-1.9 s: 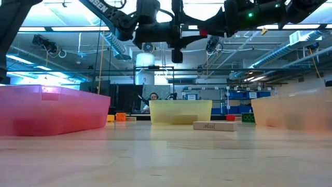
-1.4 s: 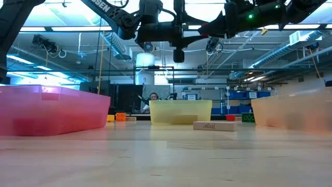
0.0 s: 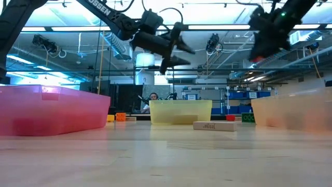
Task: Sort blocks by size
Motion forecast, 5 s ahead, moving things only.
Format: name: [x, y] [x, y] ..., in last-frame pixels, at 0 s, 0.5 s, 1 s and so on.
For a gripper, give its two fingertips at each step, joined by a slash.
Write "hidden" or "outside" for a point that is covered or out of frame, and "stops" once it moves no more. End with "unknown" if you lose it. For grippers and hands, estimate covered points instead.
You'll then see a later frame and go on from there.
small red block: [257, 58] [298, 81] hidden hidden hidden hidden hidden hidden hidden hidden hidden
green toy brick: [249, 117] [249, 117] [249, 117] [249, 117] [249, 117] [246, 111] [229, 79] [209, 44] [198, 22] [200, 17] [202, 14]
robot's left gripper: [192, 61]/[197, 51] [169, 73]/[175, 68] [158, 66]/[162, 61] [137, 60]/[142, 54] [135, 58]/[140, 52] [135, 56]/[141, 49] [135, 57]/[141, 50] [157, 36]/[160, 25] [182, 25]/[184, 12] [196, 20]/[199, 7] [197, 18]/[199, 4]
robot's right gripper: [246, 61]/[251, 63] [286, 86]/[299, 88] [302, 95]/[327, 96] [251, 70]/[268, 74] [246, 101]/[257, 102] [248, 124]/[256, 123] [242, 102]/[246, 102] [197, 40]/[199, 45] [189, 17]/[189, 23] [189, 12]/[189, 19] [192, 7]/[192, 14]

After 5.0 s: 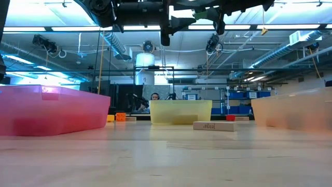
green toy brick: [202, 14] [201, 12] [202, 14] [203, 15] [194, 18] [151, 33] [107, 47] [72, 70] [64, 82] hidden hidden
robot's left gripper: [197, 18]/[199, 4] [196, 19]/[199, 6] [208, 19]/[211, 6] [209, 15]/[210, 8] [208, 17]/[210, 10] [178, 25]/[181, 20] [107, 48]/[109, 45] [57, 89]/[58, 88] [47, 97]/[50, 95] [49, 96]/[53, 91] [46, 72]/[56, 64]
robot's right gripper: [192, 7]/[192, 14] [192, 4]/[192, 11] [193, 7]/[193, 14] [193, 7]/[193, 14] [194, 7]/[193, 17] [206, 15]/[207, 28] [212, 30]/[215, 42] [206, 20]/[210, 33] [204, 12]/[208, 25] [204, 5]/[207, 19] [209, 18]/[213, 30]

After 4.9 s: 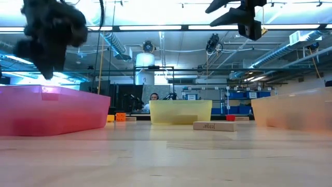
robot's left gripper: [51, 82]/[60, 75] outside outside outside outside outside outside outside outside outside outside
robot's right gripper: [207, 14]/[210, 26] [219, 24]/[221, 36] [219, 24]/[220, 35] [216, 26]/[217, 36] [215, 25]/[217, 36] stops

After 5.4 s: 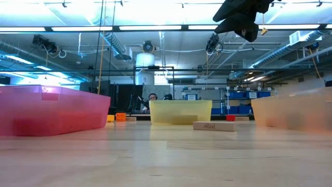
long orange toy brick: hidden hidden hidden hidden [32, 43] [32, 95] hidden hidden hidden hidden hidden
robot's left gripper: outside outside outside outside [39, 54]/[53, 48] [41, 96]/[48, 95] [51, 99]/[58, 96] [102, 60]/[105, 46] [175, 57]/[176, 45] [218, 100]/[216, 98] [213, 128]/[211, 130]
robot's right gripper: [215, 22]/[216, 33] [213, 25]/[214, 35] [210, 28]/[212, 38] [211, 29]/[211, 37] [212, 27]/[212, 36] [210, 37]/[211, 44] [203, 44]/[207, 52] [218, 53]/[223, 60] [268, 37]/[271, 46] [285, 16]/[286, 27] [284, 19]/[286, 29]

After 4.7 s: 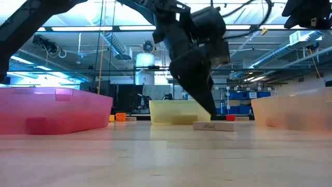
wooden Jenga block: [214, 126] [213, 125] [217, 80] [209, 55] hidden hidden hidden hidden hidden hidden hidden
robot's left gripper: [216, 112]/[214, 110] [211, 126]/[211, 127] [211, 92]/[212, 89] [201, 59]/[203, 57] [170, 95]/[175, 94] [173, 94]/[177, 92] [162, 84]/[166, 82] [146, 88]/[150, 85] [118, 88]/[123, 87] [116, 94]/[125, 93] [117, 107]/[127, 108]
robot's right gripper: [287, 17]/[288, 29] [281, 19]/[283, 30] [282, 20]/[282, 30] [283, 20]/[282, 30] [260, 35]/[263, 41] [244, 39]/[250, 45] [235, 40]/[241, 46] [234, 43]/[240, 49] [233, 44]/[239, 50] stops

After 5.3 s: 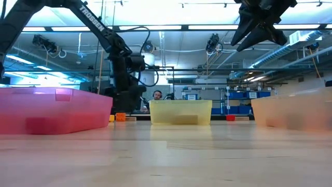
small orange block: [120, 117] [120, 117] [120, 117] [119, 117] [120, 116] [126, 105] [134, 90] [169, 37] [190, 9] hidden hidden
robot's left gripper: [120, 112]/[133, 112] [116, 113]/[130, 113] [118, 118]/[131, 119] [115, 119]/[123, 120] [118, 119]/[125, 120] [123, 120]/[130, 120] [129, 96]/[137, 94] [174, 42]/[180, 31] [194, 8]/outside outside outside
robot's right gripper: [232, 46]/[238, 52] [232, 46]/[238, 52] [233, 46]/[238, 52] [233, 47]/[238, 52] [234, 47]/[238, 52] [234, 47]/[239, 52] [247, 39]/[251, 45] [252, 31]/[253, 37] outside/[220, 2] outside outside

